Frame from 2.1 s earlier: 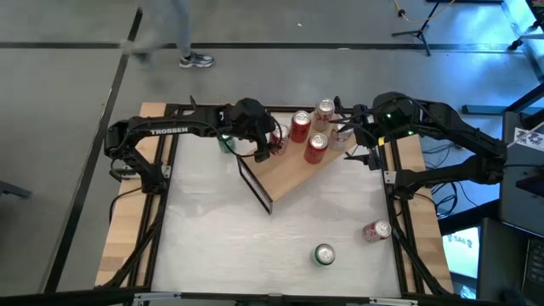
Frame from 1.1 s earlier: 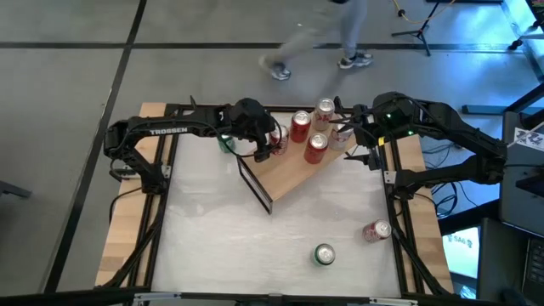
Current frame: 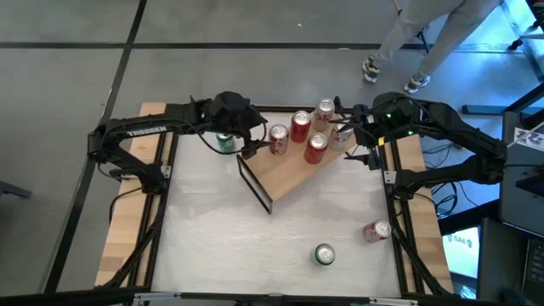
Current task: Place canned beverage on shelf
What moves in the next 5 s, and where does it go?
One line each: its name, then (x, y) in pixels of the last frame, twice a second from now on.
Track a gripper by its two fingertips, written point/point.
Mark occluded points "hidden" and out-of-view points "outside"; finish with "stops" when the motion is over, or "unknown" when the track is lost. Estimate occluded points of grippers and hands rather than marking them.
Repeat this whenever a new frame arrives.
robot's left gripper: (268, 122)/(272, 143) (264, 125)/(267, 146) (266, 133)/(268, 154) (265, 131)/(268, 153) (267, 141)/(268, 163) stops
robot's right gripper: (344, 158)/(338, 133) (344, 163)/(341, 140) (349, 174)/(349, 154) (349, 200)/(355, 181) (365, 221)/(375, 201) (375, 230)/(387, 211) (374, 240)/(387, 223) (370, 241)/(384, 225) (369, 242)/(382, 226) stops

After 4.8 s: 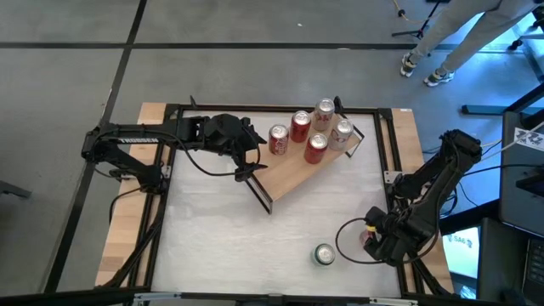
dark red soda can: (372, 237) (367, 239) (348, 230) (336, 210) (324, 190) (311, 176) (303, 166) (298, 162) (297, 165) stops
robot's left gripper: (267, 143)/(268, 166) (267, 143)/(268, 166) (267, 143)/(268, 166) (267, 143)/(268, 166) (267, 143)/(268, 166) (273, 145)/(273, 168) (282, 155)/(283, 178) (283, 153)/(286, 173) (284, 159)/(287, 176) (286, 164)/(288, 179) (287, 165)/(289, 179)
robot's right gripper: (370, 244)/(383, 228) (368, 243)/(378, 230) (348, 236)/(355, 222) (344, 216)/(347, 200) (334, 194)/(332, 176) (321, 183)/(317, 164) (313, 170)/(310, 151) (309, 169)/(305, 150) (306, 171)/(303, 153) stops

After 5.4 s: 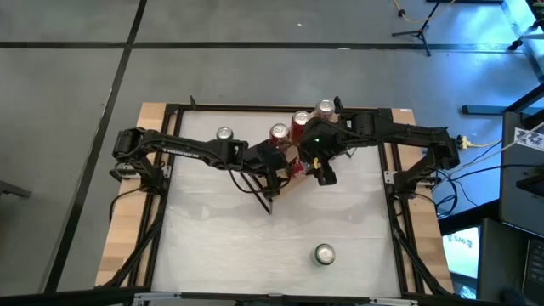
robot's left gripper: (287, 166)/(289, 180) (286, 166)/(288, 180) (286, 166)/(288, 180) (286, 166)/(288, 181) (286, 166)/(288, 181) (280, 168)/(281, 182) (269, 161)/(271, 177) stops

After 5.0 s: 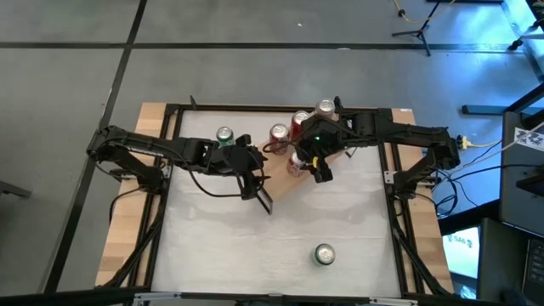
robot's left gripper: (268, 160)/(270, 176) (268, 160)/(271, 176) (268, 160)/(271, 176) (268, 159)/(271, 175) (268, 159)/(271, 174) (268, 159)/(271, 174) (268, 158)/(271, 174) (266, 149)/(270, 165) (240, 114)/(250, 126) (218, 110)/(229, 118) (216, 108)/(228, 115)
robot's right gripper: (301, 167)/(297, 149) (301, 167)/(297, 149) (301, 167)/(297, 149) (301, 167)/(297, 149) (301, 167)/(297, 149) (302, 170)/(296, 146) (301, 168)/(296, 147) (307, 164)/(303, 141) (330, 156)/(327, 131) (344, 165)/(339, 140) (345, 170)/(342, 147)

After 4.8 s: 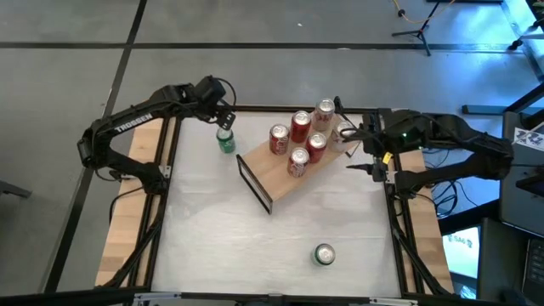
robot's left gripper: (216, 108)/(227, 115) (218, 114)/(229, 121) (220, 119)/(231, 126) (219, 119)/(234, 129) (219, 122)/(234, 132) (218, 129)/(233, 140) (223, 131)/(234, 140) (226, 133)/(234, 145) stops
robot's right gripper: (346, 167)/(342, 144) (345, 173)/(342, 150) (346, 176)/(344, 153) stops

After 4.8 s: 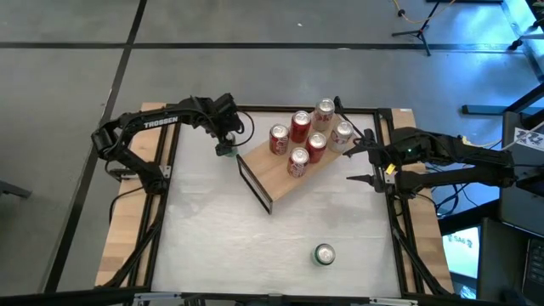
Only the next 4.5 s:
robot's right gripper: (346, 178)/(343, 156) (349, 182)/(343, 160) (339, 187)/(334, 166) stops

